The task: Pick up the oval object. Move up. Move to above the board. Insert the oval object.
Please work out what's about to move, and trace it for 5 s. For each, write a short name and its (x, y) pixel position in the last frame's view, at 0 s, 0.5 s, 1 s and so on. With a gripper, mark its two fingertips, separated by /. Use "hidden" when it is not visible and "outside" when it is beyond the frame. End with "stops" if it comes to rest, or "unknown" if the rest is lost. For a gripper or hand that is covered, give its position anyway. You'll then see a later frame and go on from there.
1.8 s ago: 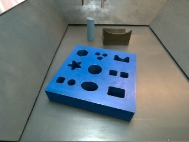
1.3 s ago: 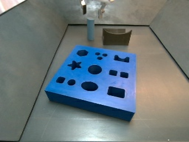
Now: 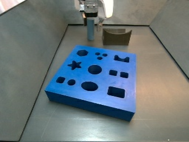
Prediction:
light blue oval peg: (91, 29) (91, 29) (92, 30) (93, 29) (93, 25) (93, 22) hidden hidden hidden hidden hidden
gripper: (99, 31)/(87, 27) (98, 28)/(91, 26) (97, 28)/(92, 26) (97, 29)/(92, 27) (98, 27)/(93, 25) (98, 16)/(93, 14) (100, 4)/(94, 2) outside outside outside outside

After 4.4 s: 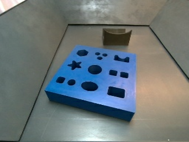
light blue oval peg: hidden hidden hidden (92, 1) (98, 7) (99, 29) (97, 42) (92, 51) (90, 60) (89, 68) (90, 70)
gripper: outside outside outside outside outside (111, 25)/(92, 24) (109, 38)/(90, 37) (101, 48)/(84, 47) (99, 56)/(83, 56) (98, 64)/(82, 64) (100, 65)/(84, 65)

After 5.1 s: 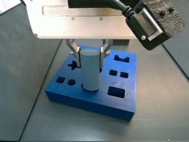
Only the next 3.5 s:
light blue oval peg: (90, 70) (91, 68) (90, 70) (89, 71) (87, 73) (83, 76) (85, 77) (88, 77)
blue board with shaped holes: (94, 81) (94, 81) (94, 81) (94, 82) (92, 80) (89, 80) (91, 79) (93, 77)
gripper: (100, 65)/(84, 65) (100, 64)/(85, 63) (99, 66)/(84, 65) (98, 68)/(83, 67) (97, 69)/(83, 68) (91, 74)/(77, 73) (93, 74)/(79, 74) (97, 77)/(84, 76)

